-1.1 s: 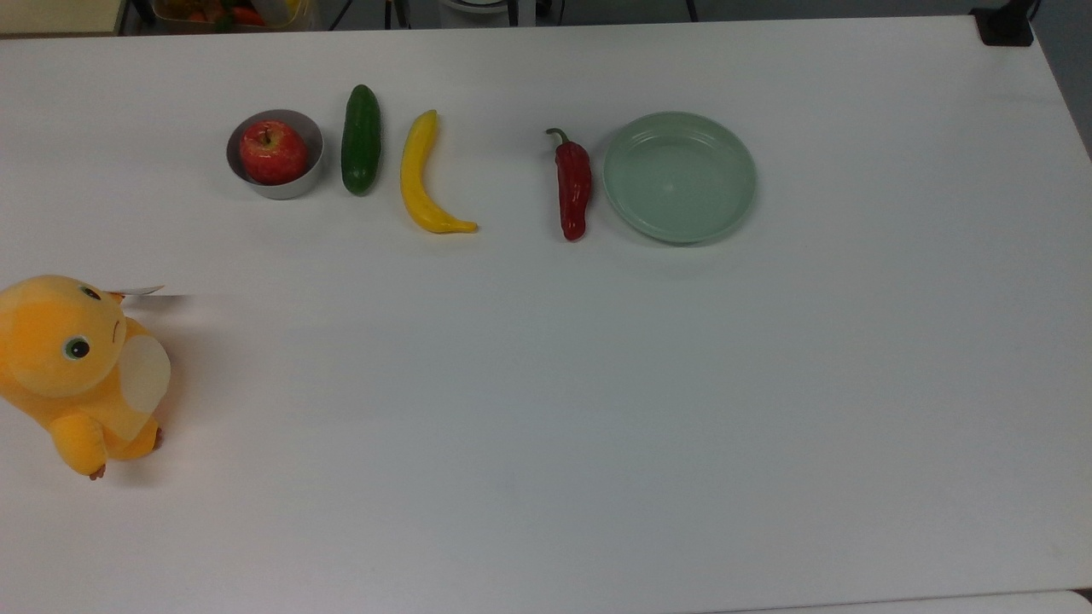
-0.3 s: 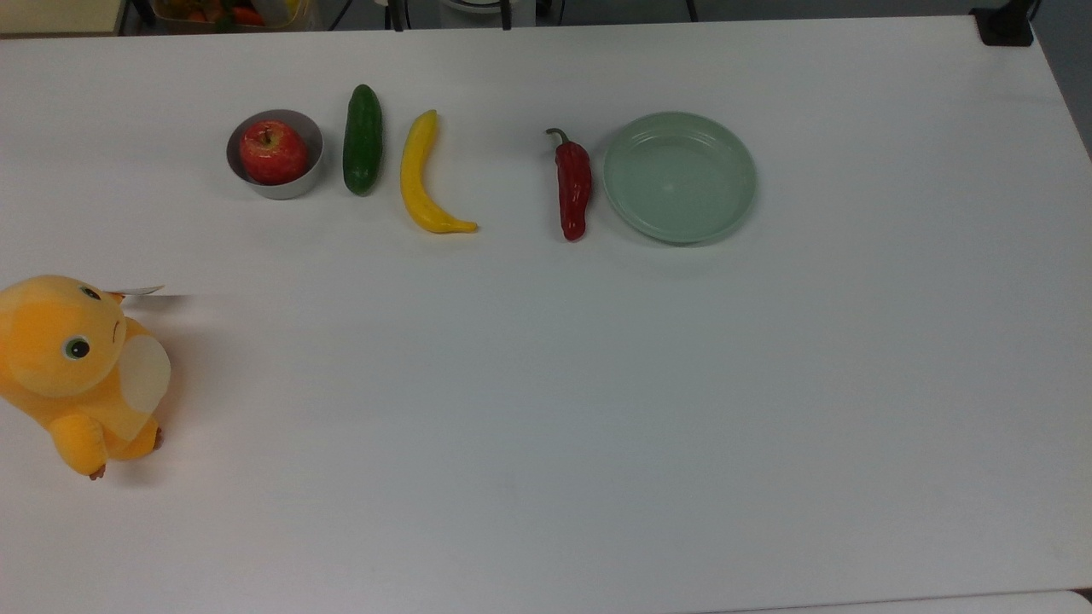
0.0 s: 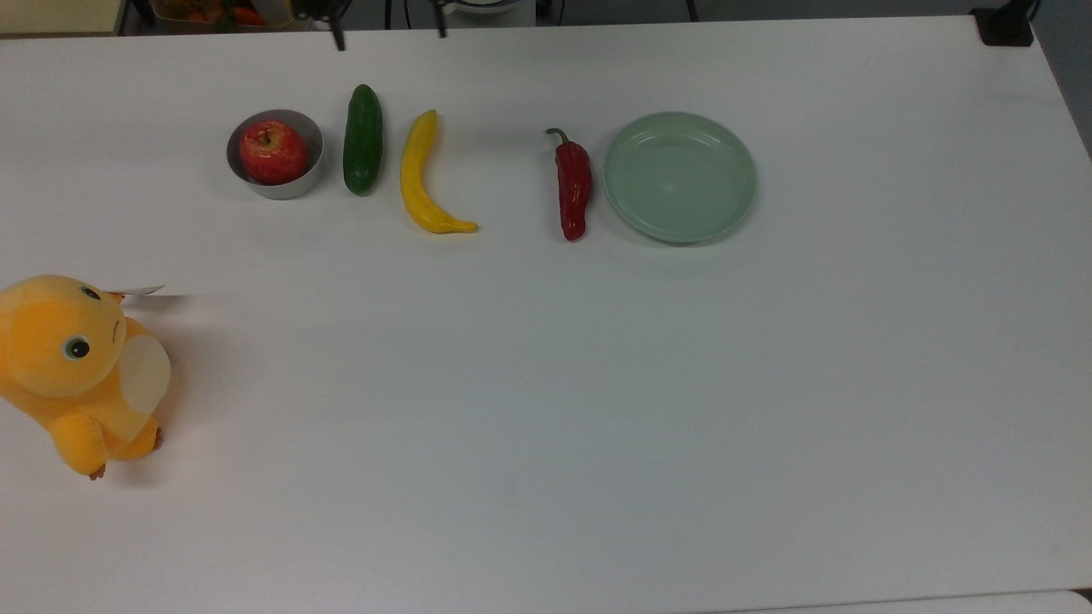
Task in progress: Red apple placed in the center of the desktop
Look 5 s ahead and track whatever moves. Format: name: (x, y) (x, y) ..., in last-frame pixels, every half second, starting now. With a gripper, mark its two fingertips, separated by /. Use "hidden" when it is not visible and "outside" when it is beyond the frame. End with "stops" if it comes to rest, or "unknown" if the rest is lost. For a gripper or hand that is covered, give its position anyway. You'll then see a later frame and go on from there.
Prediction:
red apple: (273, 153) (273, 153) (273, 153) (273, 153) (273, 153) (273, 152) (259, 115) (282, 67) (358, 112) (438, 224) (490, 307)
gripper: (343, 44)/(435, 33) (268, 60)/(350, 49) (264, 116)/(339, 101) (246, 143)/(318, 129) (240, 153)/(309, 140) (246, 155)/(300, 145) (223, 120)/(282, 111) (232, 49)/(300, 36) (330, 87)/(401, 77) (403, 247)/(471, 247) (458, 302)/(519, 300)

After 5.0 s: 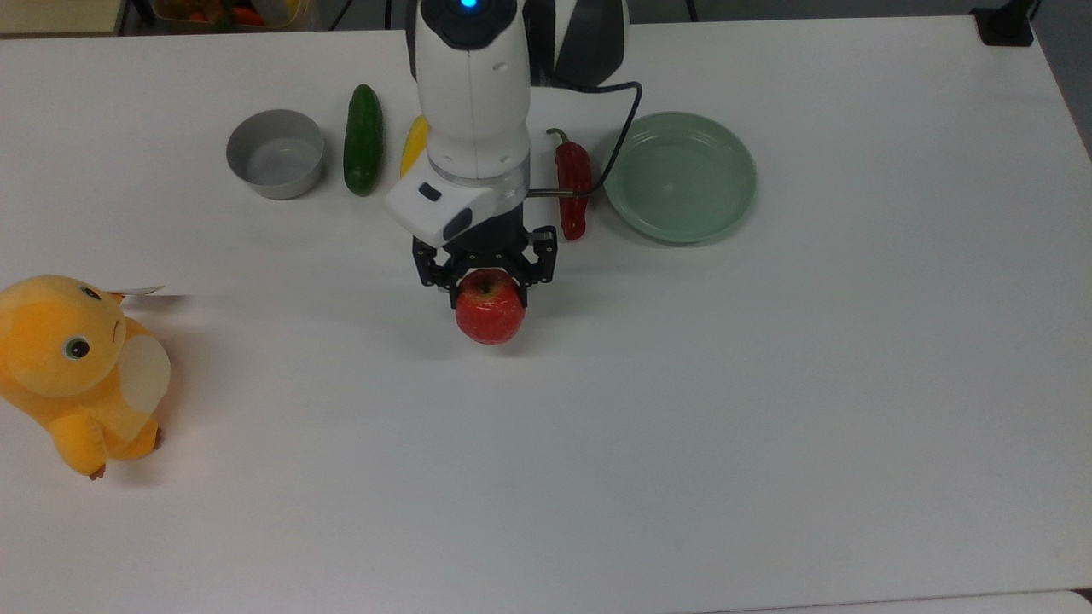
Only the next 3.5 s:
red apple: (490, 307) (509, 313) stops
gripper: (457, 302)/(519, 300) (481, 308)/(539, 305) (474, 306)/(550, 301) (462, 240)/(546, 235) (398, 35)/(492, 38) outside outside (371, 21)/(468, 17)

